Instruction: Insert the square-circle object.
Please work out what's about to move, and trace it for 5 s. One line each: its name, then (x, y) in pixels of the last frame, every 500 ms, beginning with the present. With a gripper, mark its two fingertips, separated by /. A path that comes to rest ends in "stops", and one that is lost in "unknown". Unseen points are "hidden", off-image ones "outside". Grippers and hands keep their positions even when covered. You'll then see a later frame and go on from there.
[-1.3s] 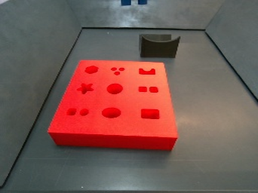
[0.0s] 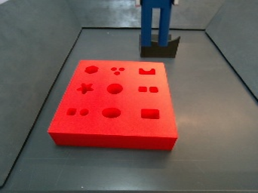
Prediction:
blue square-circle peg: (156, 10) (165, 20) (175, 31) (179, 41) (169, 48) (134, 62) (98, 66) (78, 64) (71, 79) (65, 87) (65, 88)
gripper: (169, 2)/(141, 3) (178, 19)/(150, 20) (187, 33)/(159, 33) (194, 44)/(163, 43) (179, 50)/(151, 50) (139, 75)/(117, 75) (107, 58)/(84, 60) (89, 70)/(66, 72) (84, 83)/(63, 84) (75, 94)/(54, 93) (79, 92)/(58, 92)

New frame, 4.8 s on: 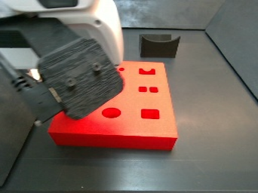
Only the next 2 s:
blue square-circle peg: (64, 88) (67, 87) (66, 88) (72, 95) (83, 104)
red block with shaped holes: (116, 102) (116, 102) (116, 102) (117, 100) (122, 97)
gripper: (77, 93)/(56, 93) (79, 92)/(58, 92) (78, 93)/(57, 93) (83, 100)/(63, 99) (93, 107)/(75, 105)

